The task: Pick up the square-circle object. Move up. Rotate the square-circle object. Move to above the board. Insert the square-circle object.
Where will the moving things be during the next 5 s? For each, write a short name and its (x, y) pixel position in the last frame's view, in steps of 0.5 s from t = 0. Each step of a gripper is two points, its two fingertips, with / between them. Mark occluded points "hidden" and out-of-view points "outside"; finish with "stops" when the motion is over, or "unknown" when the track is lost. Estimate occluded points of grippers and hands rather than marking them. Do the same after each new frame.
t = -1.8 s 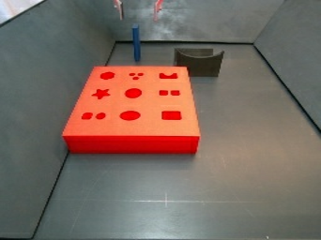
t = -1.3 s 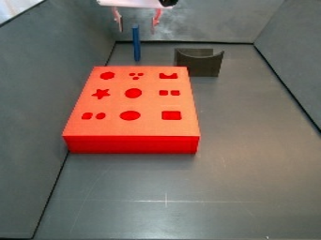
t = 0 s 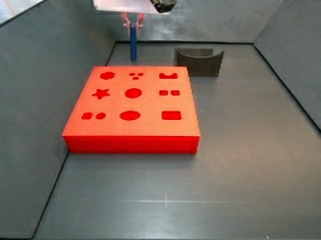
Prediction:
blue square-circle peg: (133, 43) (135, 33) (136, 24) (137, 12) (139, 4) (138, 12) (139, 33) (141, 51) (141, 55) stops
gripper: (141, 37)/(129, 37) (140, 30)/(128, 30) (141, 16)/(128, 16) (148, 1)/(132, 1) outside (148, 3)/(132, 2) (148, 27)/(134, 27) (149, 46)/(135, 45) (149, 49)/(136, 49) (158, 39)/(127, 38) (157, 27)/(125, 26)

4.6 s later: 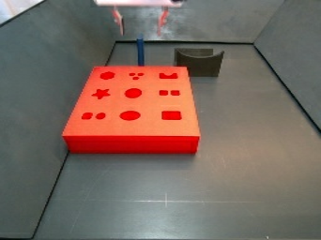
blue square-circle peg: (141, 55) (141, 55) (141, 55) (141, 55) (141, 55) (141, 55) (141, 55) (141, 55) (141, 55) (138, 33) (136, 13)
gripper: (158, 34)/(127, 34) (157, 28)/(126, 26) (155, 31)/(128, 25) (151, 32)/(132, 23) (146, 33)/(137, 23) (141, 33)/(141, 22) (140, 43)/(142, 31) (141, 61)/(142, 47) (141, 52)/(142, 46) (138, 30)/(139, 24) (135, 0)/outside

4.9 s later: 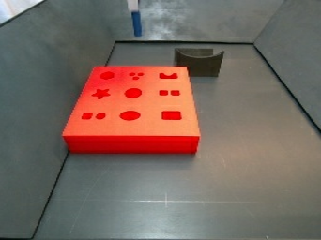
blue square-circle peg: (135, 16) (136, 2) hidden hidden hidden hidden (121, 2) (110, 31) (99, 59) (88, 82) (85, 88)
gripper: (136, 8)/(136, 4) outside outside outside outside outside outside (118, 36)/(92, 35) (113, 67)/(89, 67) (102, 86)/(78, 86) (99, 92)/(76, 92)

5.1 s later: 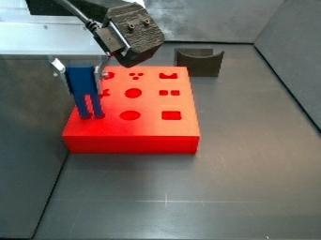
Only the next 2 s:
blue square-circle peg: (85, 89) (84, 89) (87, 91) (88, 94) (89, 101)
gripper: (99, 92)/(76, 92) (99, 92)/(76, 93) (103, 94)/(80, 95) (102, 96)/(80, 96) (104, 106)/(82, 106)

